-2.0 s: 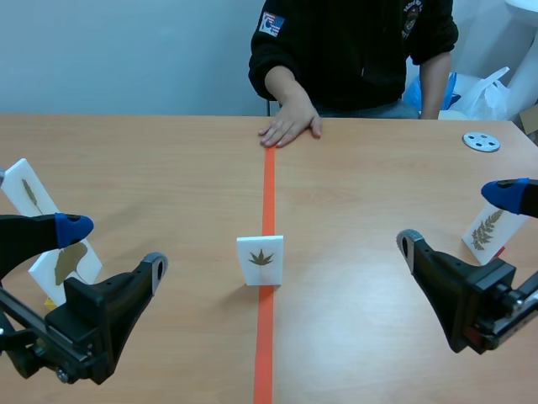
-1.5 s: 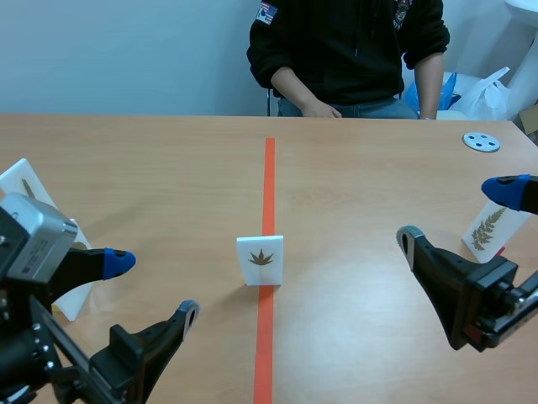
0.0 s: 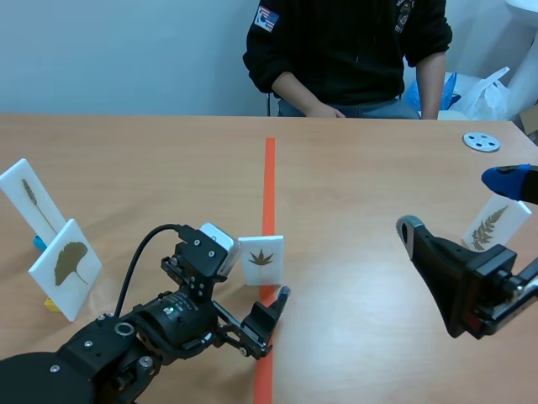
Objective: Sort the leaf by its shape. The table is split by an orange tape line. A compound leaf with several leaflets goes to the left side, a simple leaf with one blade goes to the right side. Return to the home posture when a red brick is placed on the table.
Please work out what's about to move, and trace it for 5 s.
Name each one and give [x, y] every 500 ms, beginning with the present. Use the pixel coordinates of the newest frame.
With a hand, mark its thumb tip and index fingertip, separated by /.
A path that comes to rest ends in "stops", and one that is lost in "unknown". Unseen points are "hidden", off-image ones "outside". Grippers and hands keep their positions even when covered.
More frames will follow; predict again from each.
white card with maple leaf: [261, 261] [264, 261] [268, 263] [240, 275] [212, 287] [175, 295] [103, 288] [88, 298] [88, 305] stops
hand on the left: [344, 117]/[331, 124] [344, 117]/[331, 124] [344, 117]/[331, 124] [345, 117]/[334, 124] [347, 116]/[336, 124] [348, 116]/[338, 124] [350, 117]/[340, 124] [350, 117]/[340, 125] [351, 117]/[342, 125] stops
hand on the right: outside outside outside outside outside outside [423, 117]/[428, 119] [424, 116]/[430, 118] outside outside [431, 95]/[440, 89]
robot's left gripper: [263, 265] [264, 261] [270, 259] [282, 257] [268, 284] [168, 301] [92, 282] [90, 300] [89, 311] [88, 312] [69, 280]
robot's right gripper: [449, 197] [449, 197] [449, 197] [449, 197] [449, 197] [449, 192] [449, 186] stops

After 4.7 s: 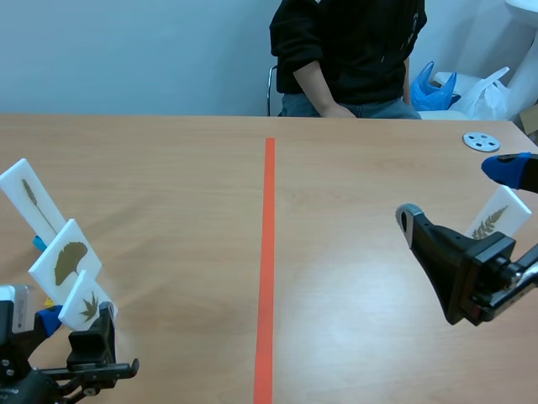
white card with oval leaflets: hidden [434, 103] [440, 112] [379, 108] [380, 106] [366, 90] [327, 144] [289, 197] [266, 230] stops
hand on the left: [355, 117]/[345, 125] [353, 117]/[344, 124] [348, 116]/[341, 124] [371, 114]/[358, 119] [371, 112]/[361, 118] [364, 90]/[362, 107] [341, 124]/[313, 139] [318, 158]/[265, 170] [303, 147]/[253, 153] outside outside
hand on the right: outside [432, 98]/[441, 97] [435, 104]/[442, 115] [376, 92]/[380, 107] [381, 93]/[388, 107] [408, 88]/[430, 98] outside outside outside outside outside
robot's left gripper: [85, 304] [52, 257] [157, 275] [173, 220] [169, 220] [173, 227] [173, 227] [173, 227] [173, 227] [172, 221] [172, 221]
robot's right gripper: [449, 186] [449, 186] [448, 190] [448, 191] [448, 193] [449, 190] [449, 190] [447, 191] [430, 211] [358, 222] [300, 215]

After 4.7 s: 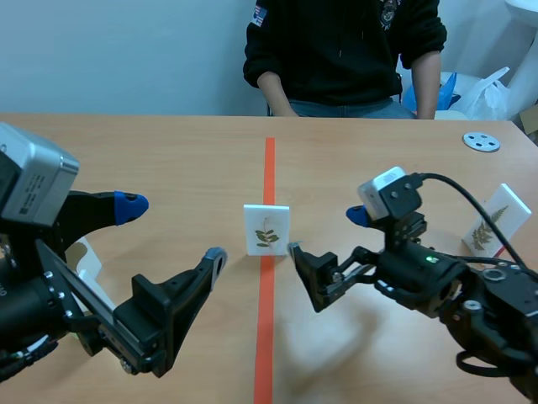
white card with oval leaflets: [266, 230] [266, 230] [263, 230] [269, 228] [289, 222] [320, 209] [393, 211] [503, 220] [516, 235] [489, 255] [481, 258]
robot's right gripper: [321, 226] [281, 211] [266, 220] [264, 216] [264, 220] [321, 200] [397, 204] [516, 211] [530, 226] [502, 243] [508, 230]

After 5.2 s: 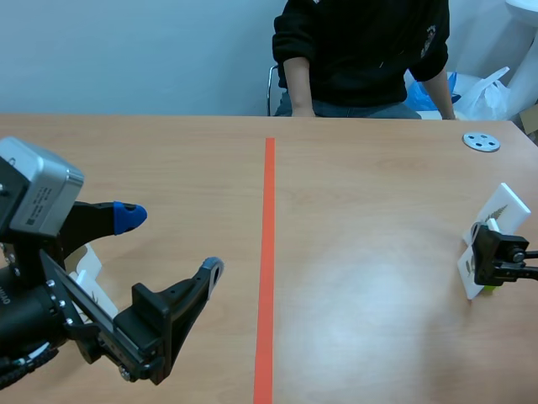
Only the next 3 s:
red and green toy brick flower: hidden hidden [461, 117] [349, 95] [286, 114] [274, 182] [265, 237]
hand on the left: outside outside outside [353, 89]/[350, 112] [309, 118]/[270, 128] [301, 178]/[230, 179] [295, 226]/[198, 220]
hand on the right: outside outside [457, 115]/[467, 122] [375, 100]/[378, 120] [380, 123]/[404, 139] [377, 123]/[398, 138] [375, 124]/[393, 136]
robot's right gripper: [519, 226] [518, 196] [438, 197] [389, 220] [389, 234] stops

